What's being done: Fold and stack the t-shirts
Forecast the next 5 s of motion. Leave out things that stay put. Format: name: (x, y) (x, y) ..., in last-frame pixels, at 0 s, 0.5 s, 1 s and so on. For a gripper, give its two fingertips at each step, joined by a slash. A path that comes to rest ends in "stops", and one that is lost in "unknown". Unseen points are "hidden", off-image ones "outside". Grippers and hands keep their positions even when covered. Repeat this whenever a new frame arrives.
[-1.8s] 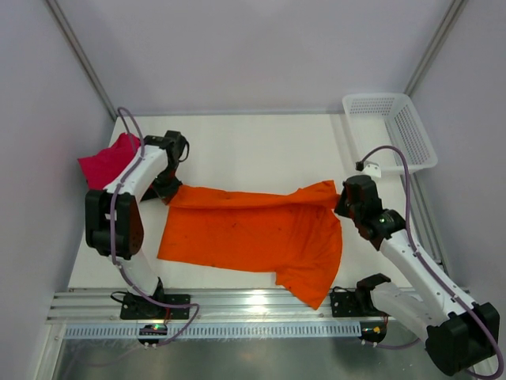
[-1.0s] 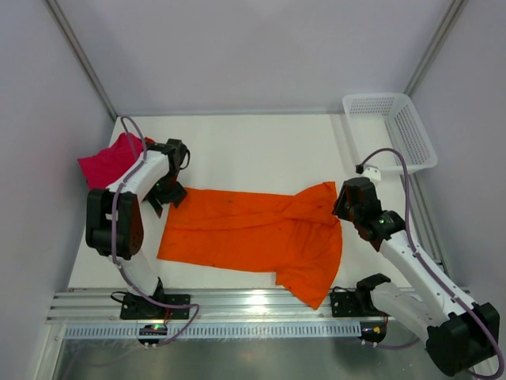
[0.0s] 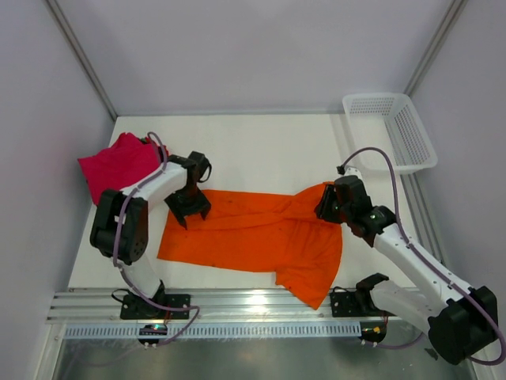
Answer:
orange t-shirt: (259, 234) (257, 233) (256, 231) (251, 230) stops
robot's left gripper: (186, 227)/(202, 218) (193, 227)/(208, 219) (193, 223)/(208, 216) (180, 221)/(195, 213) (179, 202)/(196, 192) (186, 189)/(203, 179) (185, 188)/(202, 178) (186, 186)/(203, 175) (186, 186)/(203, 176) stops
robot's right gripper: (316, 210)/(322, 211) (312, 212)/(319, 213) (311, 201)/(318, 202) (314, 200)/(321, 201) (306, 201)/(316, 202) (291, 244)/(300, 239) (279, 243)/(287, 232) (274, 271)/(279, 259) (270, 288)/(276, 276) (284, 299)/(291, 289) (294, 307)/(302, 298)

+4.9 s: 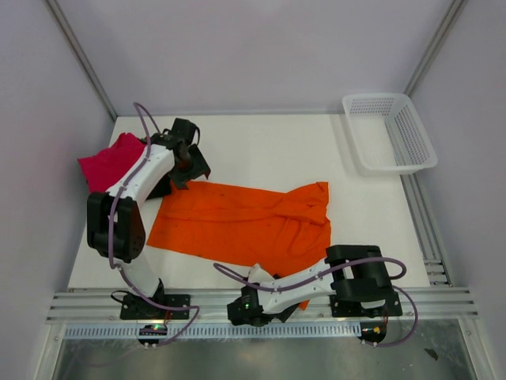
robot's left gripper: (189, 187)/(206, 178) (189, 190)/(206, 180) (185, 200)/(203, 190) (177, 213)/(194, 202) (166, 246)/(183, 232) (164, 257)/(180, 243) (162, 254)/(179, 241) (161, 249)/(178, 236) stops
robot's right gripper: (294, 307)/(301, 298) (297, 306)/(301, 302) (300, 303)/(300, 303) (299, 293)/(299, 293) (302, 290)/(302, 290) (298, 296)/(306, 288) (293, 312)/(301, 303) (296, 312)/(305, 303) (299, 308)/(307, 299) (299, 305)/(305, 300) (300, 305)/(300, 305)

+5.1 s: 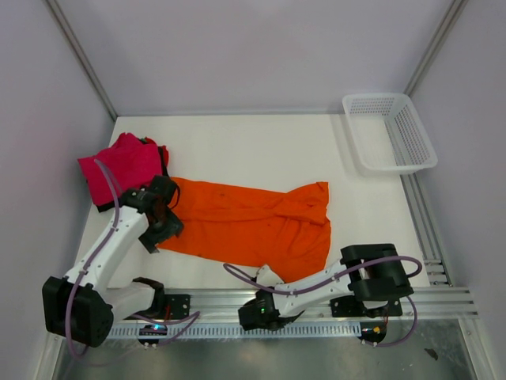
orange t-shirt: (247, 230) (247, 230) (247, 230) (248, 230) (248, 229) (248, 229) (248, 229) (248, 222) (247, 215) (248, 211) (249, 207)
robot's left gripper: (158, 250)/(175, 236) (156, 267)/(171, 251) (153, 254)/(162, 234) (156, 252)/(163, 233) (149, 255)/(154, 236) (153, 253)/(158, 236) (155, 242)/(155, 241) (157, 228)/(157, 228) (155, 215)/(155, 214) (171, 189)/(172, 189) (176, 168)/(176, 168)
robot's right gripper: (300, 305)/(300, 305) (301, 302)/(301, 302) (302, 295)/(302, 295) (302, 286)/(302, 286) (310, 285)/(310, 285) (310, 285)/(310, 285) (309, 284)/(309, 284) (302, 265)/(302, 265) (304, 231)/(304, 231) (327, 205)/(327, 205) (333, 189)/(333, 189)

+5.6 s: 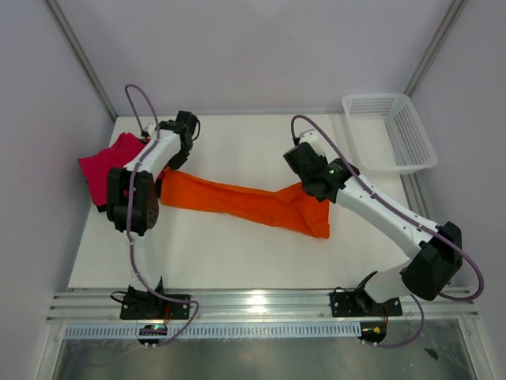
orange t-shirt: (250, 203) (253, 200) (251, 203) (251, 203) (251, 203) (251, 203) (251, 203) (251, 203) (251, 198) (254, 193) (254, 192)
robot's left gripper: (172, 169)/(172, 169) (184, 164)/(184, 164) (178, 166)/(185, 161) (180, 167)/(194, 159) (184, 153)/(198, 144) (178, 140)/(193, 129) (163, 134)/(180, 123) (162, 136)/(179, 126) (153, 126)/(171, 115) (144, 124)/(165, 111) (125, 122)/(150, 107)
robot's right gripper: (322, 179)/(322, 179) (326, 169)/(326, 169) (320, 173)/(330, 171) (317, 175)/(330, 172) (279, 184)/(292, 180) (269, 197)/(281, 195) (286, 201)/(298, 205) (296, 213)/(307, 219) (302, 198)/(310, 205) (301, 181)/(310, 188) (304, 166)/(313, 171)

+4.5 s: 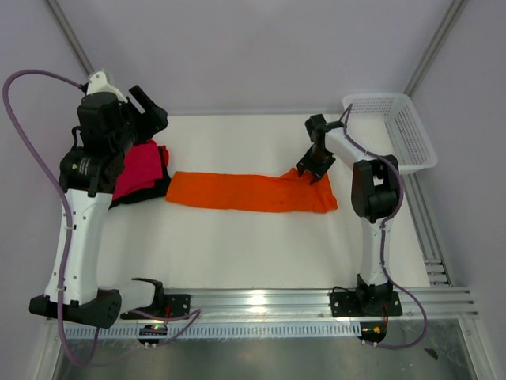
orange t-shirt: (254, 192) (255, 192) (255, 192) (255, 192) (254, 191) (252, 186) (251, 176) (255, 171) stops
robot's left gripper: (142, 124)/(164, 111) (125, 123)/(150, 108) (144, 132)/(167, 118) (149, 131)/(172, 117) (144, 131)/(166, 117) (136, 131)/(159, 117) (124, 132)/(149, 117) (120, 138)/(146, 123) (135, 152)/(159, 138) (138, 155)/(161, 139) (139, 161)/(162, 146)
robot's right gripper: (301, 177)/(311, 183) (305, 166)/(314, 172) (319, 127)/(330, 131) (313, 180)/(324, 185) (307, 192)/(318, 196) (301, 183)/(311, 187) (296, 162)/(305, 166) (303, 154)/(312, 158) (302, 130)/(312, 135) (216, 168)/(226, 169) (202, 185)/(212, 185)

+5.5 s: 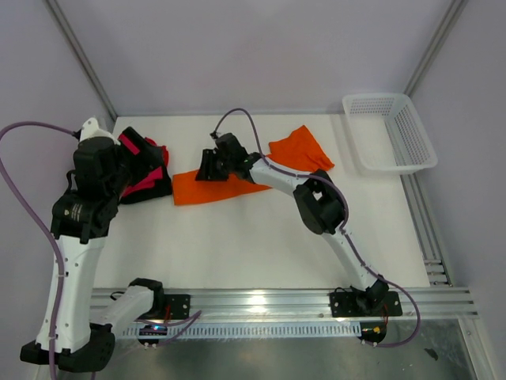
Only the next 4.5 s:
orange t-shirt: (256, 170) (256, 170) (259, 183) (261, 197) (272, 218) (278, 224) (278, 224) (278, 224) (277, 223) (270, 218)
robot's left gripper: (138, 165)/(160, 149) (134, 171)/(156, 155) (136, 171)/(158, 155) (145, 161)/(167, 146) (150, 144)/(172, 130) (155, 139)/(177, 126) (153, 147)/(175, 134) (149, 153)/(172, 140) (144, 155)/(167, 141) (137, 162)/(160, 147)
robot's right gripper: (196, 179)/(205, 179) (201, 185)/(210, 186) (202, 198)/(211, 198) (218, 231)/(228, 229) (254, 264)/(264, 262) (267, 258)/(279, 256) (274, 184)/(286, 186) (282, 159)/(292, 162) (283, 169)/(294, 172) (263, 160)/(272, 162)

